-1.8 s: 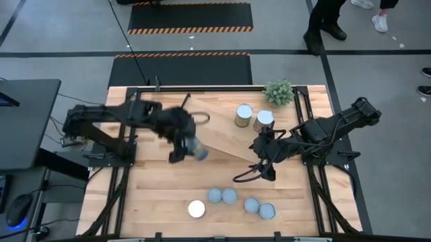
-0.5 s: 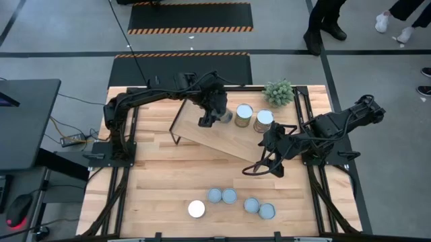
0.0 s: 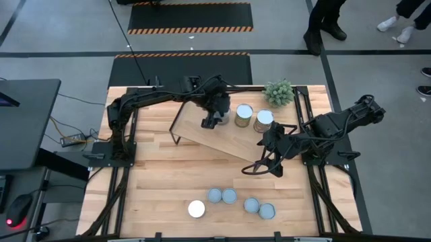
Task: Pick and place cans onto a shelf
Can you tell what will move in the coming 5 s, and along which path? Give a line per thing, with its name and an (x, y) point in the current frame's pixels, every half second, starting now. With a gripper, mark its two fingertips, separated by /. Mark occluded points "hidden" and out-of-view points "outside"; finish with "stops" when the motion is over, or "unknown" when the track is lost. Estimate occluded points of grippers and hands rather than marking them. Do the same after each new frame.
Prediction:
robot's left gripper: (225, 105)/(222, 121) (231, 101)/(228, 117) (231, 101)/(228, 117) (231, 103)/(229, 119) (231, 101)/(229, 117) (231, 102)/(230, 118) (229, 102)/(228, 119) (225, 109)/(223, 125) (226, 108)/(224, 123) (225, 113)/(222, 128) (222, 114)/(220, 131)
robot's right gripper: (255, 163)/(258, 145) (255, 163)/(257, 146) (254, 163)/(256, 146) (253, 163)/(256, 146) (253, 163)/(255, 146) (253, 163)/(255, 146) (245, 145)/(250, 130) (242, 129)/(248, 115) stops

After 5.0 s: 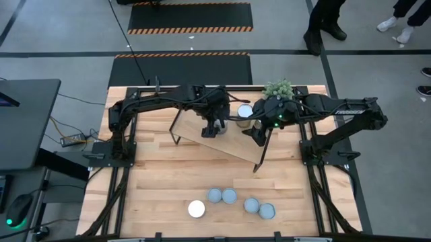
tall can with blue-edged label: (220, 123) (220, 122) (220, 122) (220, 122) (220, 122) (220, 122) (221, 122) (224, 122) (226, 121) (226, 117) (227, 114)
robot's left gripper: (222, 114)/(220, 131) (224, 111)/(222, 129) (218, 106)/(215, 126) (205, 117)/(203, 133) (200, 125)/(199, 135) (206, 129)/(209, 136) (213, 126)/(216, 133) (214, 131)/(217, 137) (224, 138)/(226, 145) (223, 128)/(226, 135) (223, 122)/(226, 130)
robot's right gripper: (242, 132)/(248, 119) (242, 132)/(248, 118) (246, 130)/(252, 117) (248, 136)/(253, 120) (253, 139)/(258, 123) (250, 139)/(256, 123) stops

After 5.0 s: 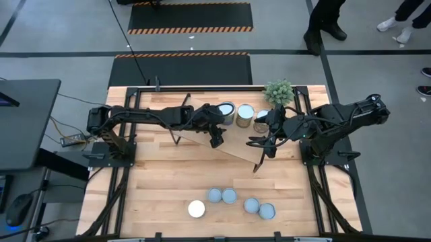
robot's left gripper: (223, 122)/(226, 130) (217, 119)/(220, 126) (218, 109)/(221, 116) (212, 115)/(214, 123) (207, 154)/(205, 163) (189, 184)/(182, 199) (188, 195)/(185, 212) (186, 199)/(188, 215) (184, 207)/(187, 222) (191, 206)/(195, 220) (193, 205)/(198, 220)
robot's right gripper: (249, 138)/(254, 121) (248, 137)/(254, 121) (248, 137)/(254, 121) (248, 138)/(254, 121) (242, 155)/(244, 137) (231, 154)/(237, 138) (232, 155)/(238, 139) (240, 169)/(242, 150) (239, 167)/(241, 147) (236, 188)/(234, 169) (224, 210)/(220, 192)

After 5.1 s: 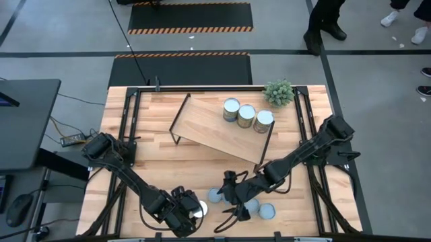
tall can with yellow-green label: (199, 208) (202, 202) (202, 192) (201, 181) (201, 177) (201, 177) (201, 177) (201, 176) (201, 174) (202, 174) (204, 168)
robot's left gripper: (193, 205)/(198, 219) (196, 198)/(201, 212) (195, 188)/(201, 201) (190, 173)/(196, 185) (187, 178)/(190, 192) (185, 182)/(187, 201) (188, 174)/(190, 192) (198, 168)/(199, 186) (202, 168)/(203, 185) (203, 170)/(204, 184) (205, 162)/(203, 177)
robot's right gripper: (222, 212)/(218, 194) (216, 211)/(212, 194) (212, 200)/(209, 183) (210, 190)/(209, 173) (220, 186)/(219, 168) (231, 180)/(231, 162) (234, 179)/(234, 161) (234, 180)/(234, 162) (233, 180)/(234, 162) (233, 180)/(233, 162) (235, 184)/(234, 165)

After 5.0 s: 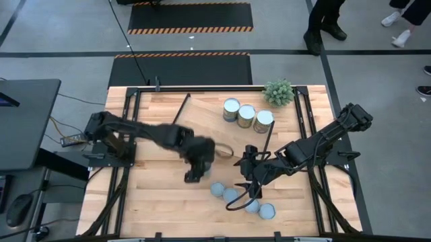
tall can with yellow-green label: (204, 167) (208, 135) (211, 111) (212, 109) (212, 107) (208, 110) (210, 109) stops
robot's left gripper: (205, 160)/(204, 175) (209, 124)/(208, 138) (209, 99)/(209, 113) (213, 101)/(210, 115) (214, 100)/(211, 113) (210, 101)/(208, 116) (213, 96)/(211, 112) (214, 91)/(212, 107) (199, 91)/(199, 106) (199, 93)/(201, 104) (205, 91)/(207, 101)
robot's right gripper: (235, 184)/(234, 166) (237, 183)/(237, 164) (244, 161)/(245, 143) (243, 158)/(244, 139) stops

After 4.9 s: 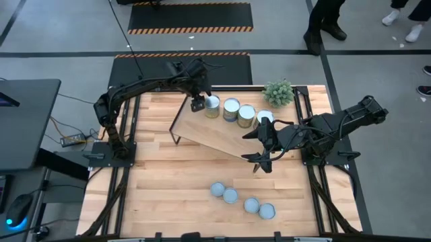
robot's left gripper: (203, 91)/(205, 101) (204, 90)/(207, 100) (201, 119)/(200, 130) (204, 141)/(202, 153) (199, 157)/(197, 164) (188, 166)/(187, 173) (175, 155)/(175, 161) (169, 150)/(170, 156) stops
robot's right gripper: (241, 156)/(243, 138) (241, 156)/(242, 138) (252, 175)/(249, 156) (250, 194)/(247, 175) (250, 206)/(250, 187) (264, 222)/(264, 201) (264, 221)/(266, 201) (264, 216)/(266, 197) (266, 209)/(267, 195) (245, 182)/(246, 167) (242, 155)/(246, 142)

